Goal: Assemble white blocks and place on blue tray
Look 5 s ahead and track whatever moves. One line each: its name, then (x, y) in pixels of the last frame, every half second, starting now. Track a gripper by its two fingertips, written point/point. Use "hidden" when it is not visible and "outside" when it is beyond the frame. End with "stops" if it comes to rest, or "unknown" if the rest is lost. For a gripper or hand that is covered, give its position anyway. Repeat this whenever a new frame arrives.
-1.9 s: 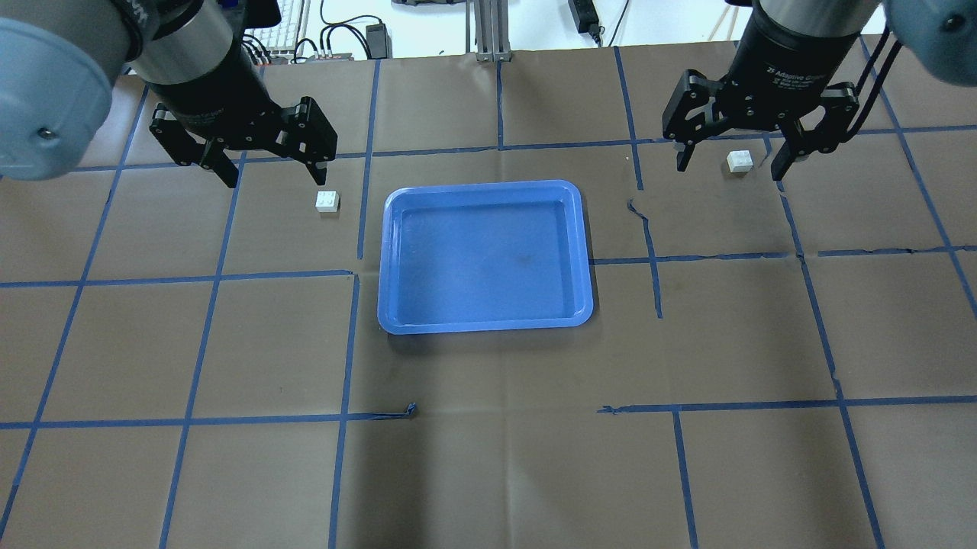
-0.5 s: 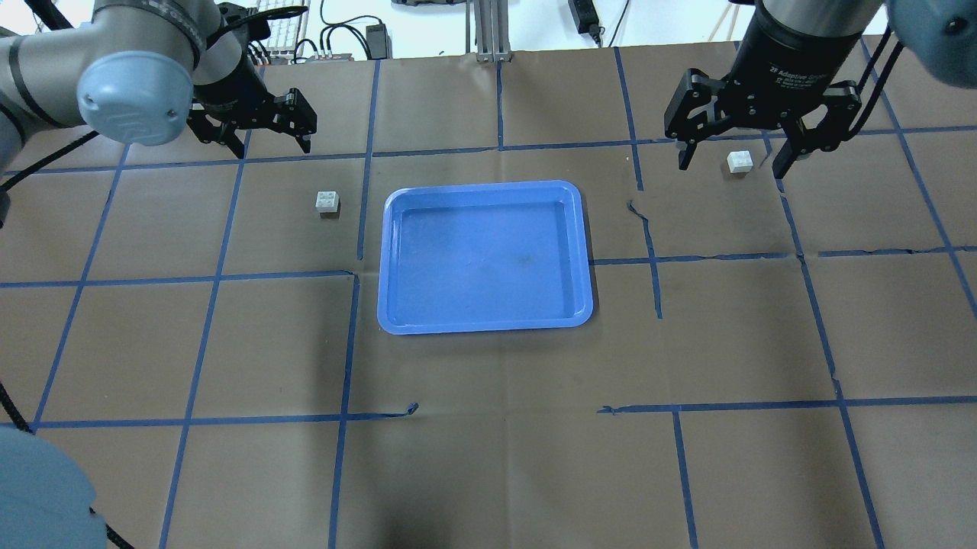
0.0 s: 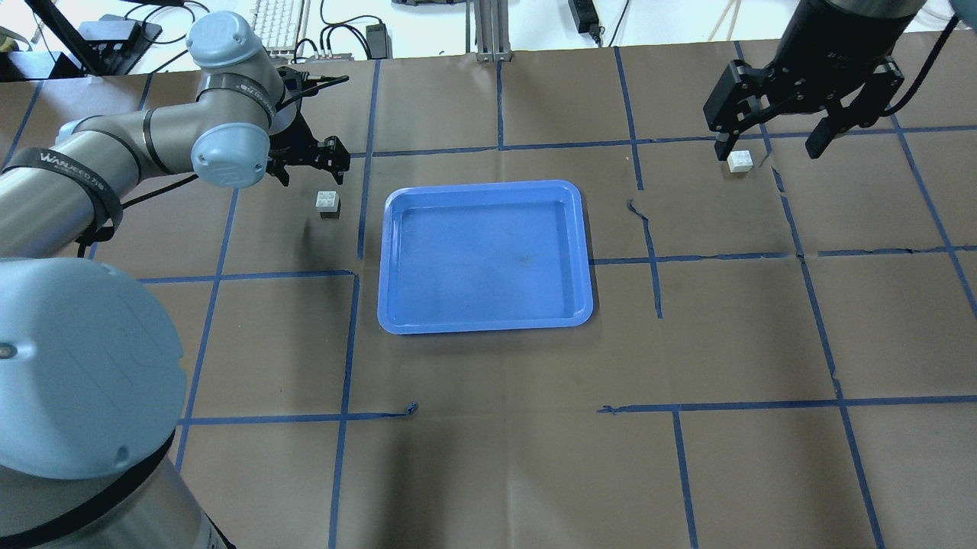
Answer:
white block: (327, 201) (327, 201) (325, 198) (399, 207) (451, 247) (460, 266) (465, 268) (469, 267) hidden (470, 267) (470, 267)
robot's left gripper: (288, 179)/(338, 177) (303, 197)/(346, 196) (320, 196)/(338, 195) (389, 199)/(407, 203) (457, 235)/(469, 250) (469, 258)/(471, 276) (476, 256)/(477, 274) (482, 246)/(484, 285) (469, 222)/(475, 272) (396, 176)/(428, 225) (292, 159)/(355, 186)
robot's right gripper: (722, 155)/(806, 154) (797, 152)/(859, 124) (835, 127)/(853, 74) (844, 91)/(826, 38) (812, 110)/(795, 62) (788, 148)/(775, 104) (759, 174)/(747, 132) (750, 181)/(739, 139) (748, 183)/(738, 142) (747, 176)/(739, 142) (745, 174)/(738, 148)

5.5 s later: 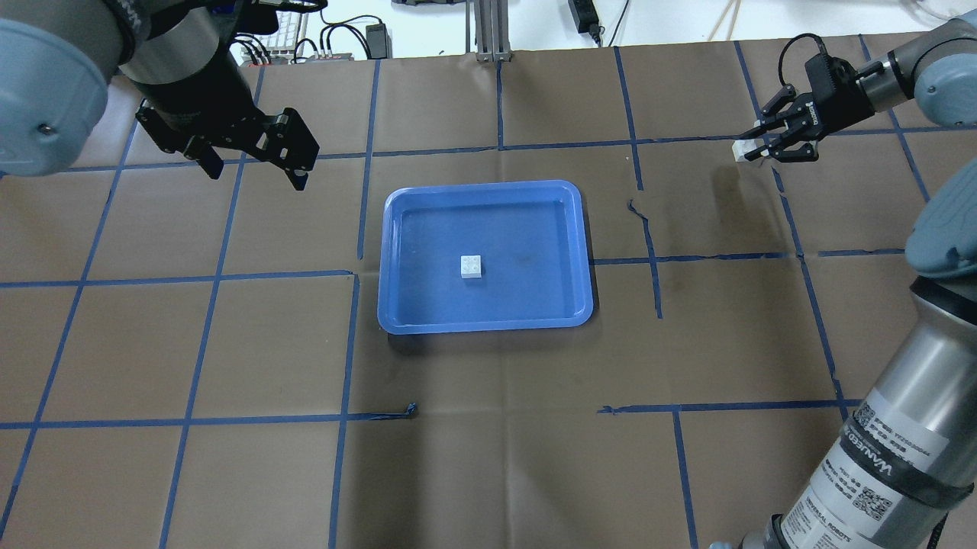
white block: (743, 149) (742, 135) (687, 156) (614, 189) (549, 215) (520, 240) (506, 252) (499, 258) (494, 263) (491, 267) (488, 268)
robot's left gripper: (226, 173)/(302, 182) (203, 174)/(282, 181) (195, 170)/(274, 177) (193, 169)/(273, 175) (193, 167)/(273, 173) stops
robot's right gripper: (747, 157)/(743, 141) (744, 142)/(740, 125) (691, 163)/(686, 145) (618, 196)/(614, 178) (546, 224)/(545, 205) (515, 248)/(516, 230) (503, 260)/(505, 242) (497, 265)/(499, 247) (492, 270)/(494, 252) (490, 275)/(492, 257) (488, 277)/(489, 259)

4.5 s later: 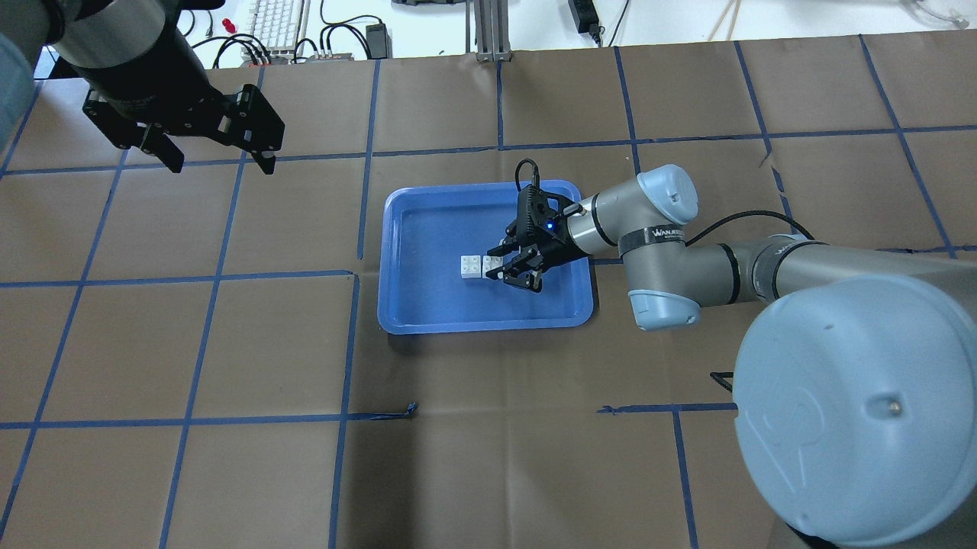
robot's right gripper: (491, 275)/(492, 257) (488, 277)/(489, 259) (487, 277)/(488, 259) (487, 275)/(489, 257) (488, 276)/(489, 258) (488, 276)/(489, 258) (488, 282)/(490, 253) (489, 285)/(492, 247) (488, 275)/(492, 235) (487, 248)/(496, 203) (502, 225)/(516, 180)

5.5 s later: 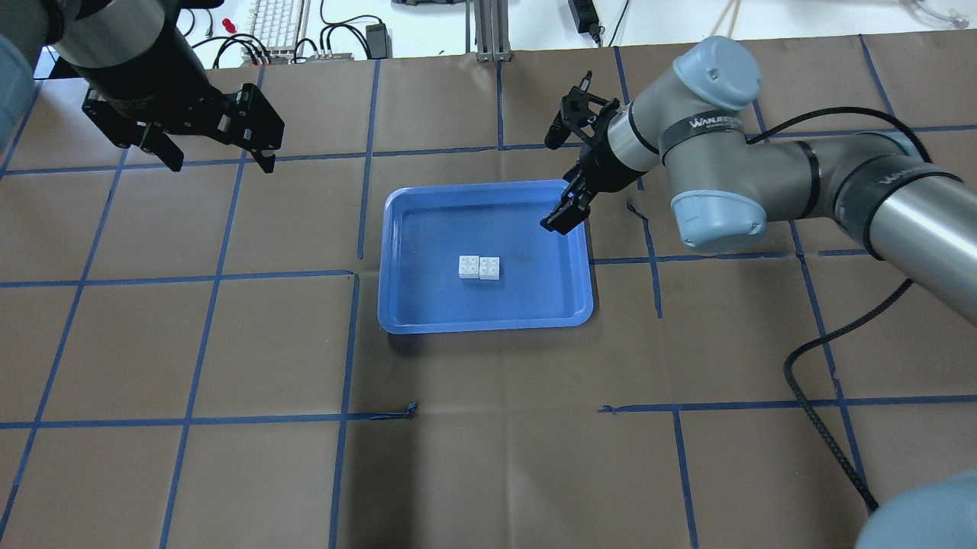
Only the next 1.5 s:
robot's right gripper: (550, 227)/(573, 185) (619, 221)/(657, 187) (662, 182)/(728, 168) (681, 167)/(760, 160)

